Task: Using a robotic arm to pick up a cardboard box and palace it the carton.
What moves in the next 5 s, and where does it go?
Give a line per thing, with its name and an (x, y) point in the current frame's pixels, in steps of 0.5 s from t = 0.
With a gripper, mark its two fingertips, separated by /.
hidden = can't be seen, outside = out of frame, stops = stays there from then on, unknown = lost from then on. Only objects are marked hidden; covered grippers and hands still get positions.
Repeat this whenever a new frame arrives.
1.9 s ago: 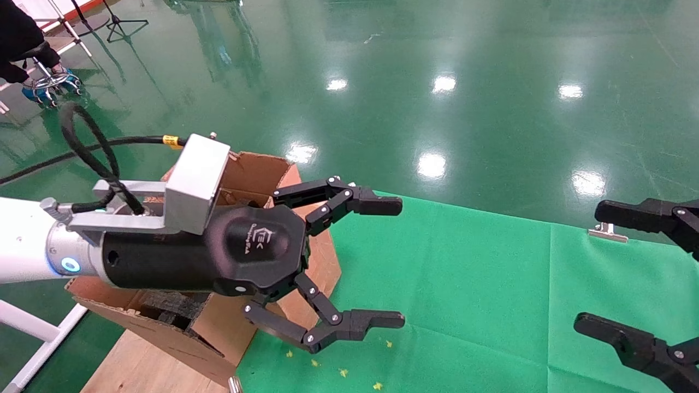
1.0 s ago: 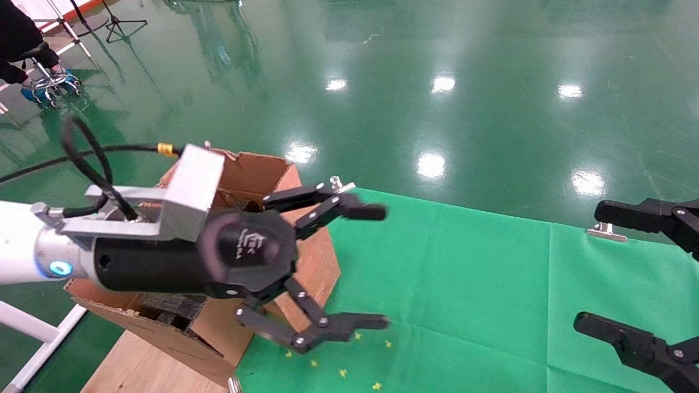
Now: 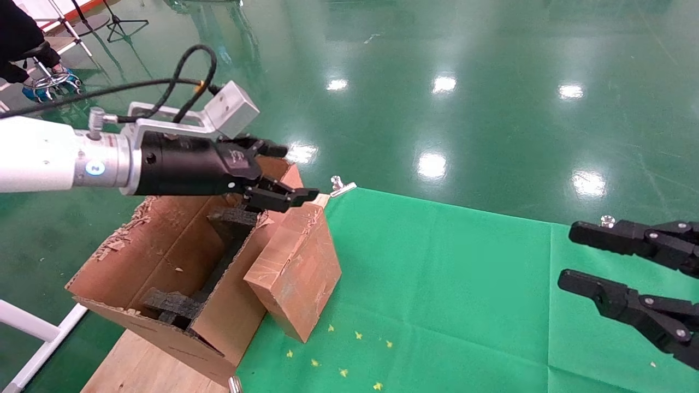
small brown cardboard box: (294, 271) (294, 271) (294, 271) (294, 271) (294, 271) (294, 271) (294, 271) (240, 194) (186, 117) (156, 158) (147, 216)
robot's left gripper: (332, 216)/(311, 176) (330, 241)/(305, 209) (326, 254)/(302, 223) (325, 255)/(301, 224) (327, 261)/(303, 230) (327, 261)/(304, 231) (326, 256)/(309, 233) (318, 179)/(307, 166) (221, 78)/(208, 65) (175, 145)/(162, 138) (167, 190)/(154, 185)

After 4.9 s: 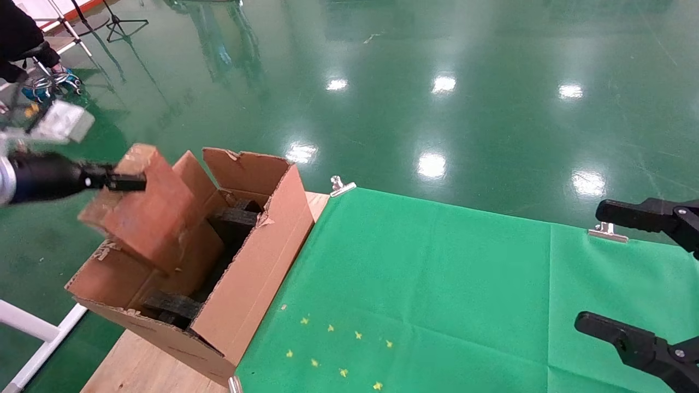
small brown cardboard box: (142, 209) (160, 237) (170, 249) (199, 275) (209, 284) (209, 284) (209, 284) (209, 284) (209, 284) (209, 284) hidden
robot's left gripper: (166, 180)/(153, 174) (178, 215)/(166, 209) (191, 231)/(180, 226) (194, 230)/(179, 223) (214, 171)/(188, 154) (224, 135)/(191, 110) (272, 164)/(244, 136) (331, 200)/(309, 163) (386, 251)/(370, 193) (429, 342)/(425, 238) (437, 391)/(440, 260)

